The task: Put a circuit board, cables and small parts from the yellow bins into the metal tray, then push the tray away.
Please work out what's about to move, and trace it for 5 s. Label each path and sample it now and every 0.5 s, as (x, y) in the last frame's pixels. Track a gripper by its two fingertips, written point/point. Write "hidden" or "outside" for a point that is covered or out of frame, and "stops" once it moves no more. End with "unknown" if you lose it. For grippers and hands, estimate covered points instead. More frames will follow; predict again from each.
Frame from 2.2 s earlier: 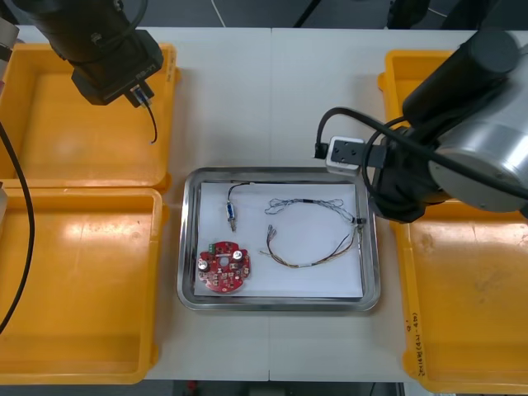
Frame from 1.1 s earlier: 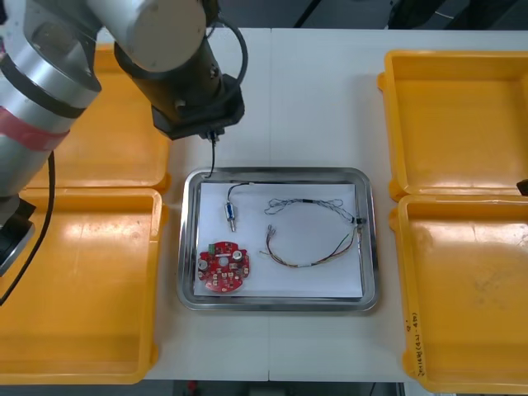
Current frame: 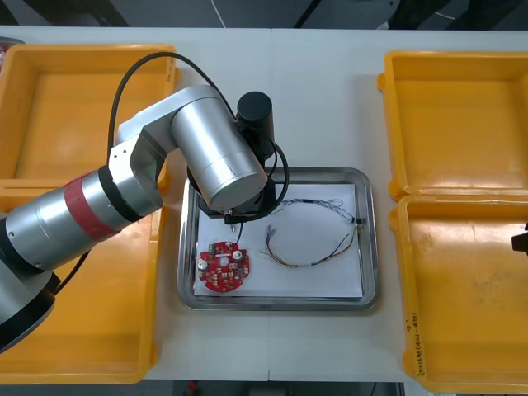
robot's left gripper: (251, 210)/(242, 210) (258, 206)/(238, 207) (264, 203)/(238, 205) (236, 174)/(207, 180) (179, 150)/(149, 162) (122, 166)/(92, 176) (89, 181)/(60, 192) (53, 211)/(22, 217) (36, 229)/(3, 236) (30, 233)/outside (30, 233)/outside
robot's right gripper: (514, 245)/outside (512, 248)/outside (512, 248)/outside (509, 248)/outside (474, 255)/(504, 247) (405, 263)/(427, 245) (352, 288)/(365, 259) (313, 301)/(321, 270) (288, 306)/(290, 275) (287, 316)/(287, 286) (283, 316)/(284, 287)

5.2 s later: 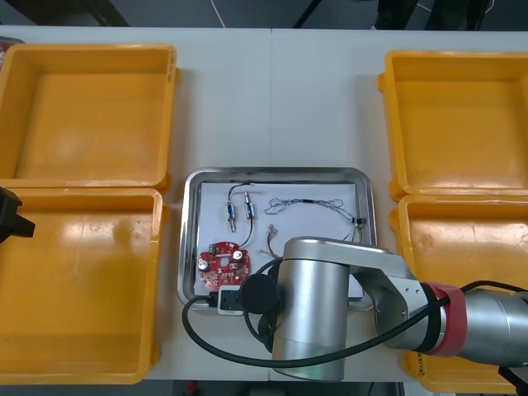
small blue and silver motor with black lead: (248, 214) (249, 209) (250, 204) (240, 193) (244, 168) (250, 143) (248, 130) (245, 118) (240, 108) (243, 91) (243, 76)
metal tray with white liner: (279, 238) (279, 233) (279, 228) (271, 213) (274, 187) (279, 158) (275, 147) (271, 135) (266, 124) (267, 107) (266, 90)
robot's right gripper: (281, 316)/(282, 287) (279, 313)/(279, 289) (279, 300)/(279, 292) (275, 281)/(274, 273) (278, 251)/(278, 244) (284, 219)/(284, 212) (279, 203)/(280, 197) (269, 194)/(269, 188) (263, 180)/(263, 174) (265, 161)/(266, 155) (264, 143)/(264, 137)

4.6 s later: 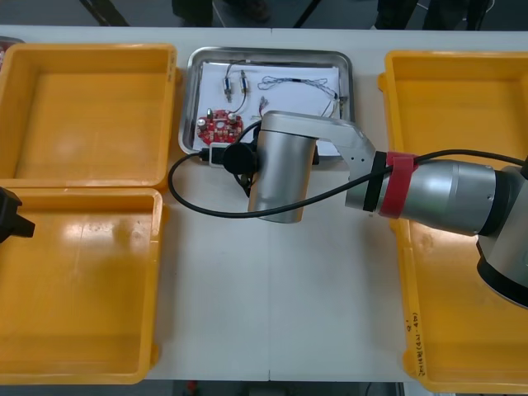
small blue and silver motor with black lead: (244, 87) (243, 73) (247, 63) (248, 63) hidden (248, 63) stops
metal tray with white liner: (267, 103) (266, 87) (271, 78) stops
robot's right gripper: (266, 158)/(266, 152) (265, 140)/(265, 134) (270, 128)/(271, 123) (273, 141)/(276, 116) (272, 158)/(281, 131) (320, 176)/(339, 152) (383, 171)/(409, 160) (484, 198)/(516, 194) (523, 218)/outside outside outside

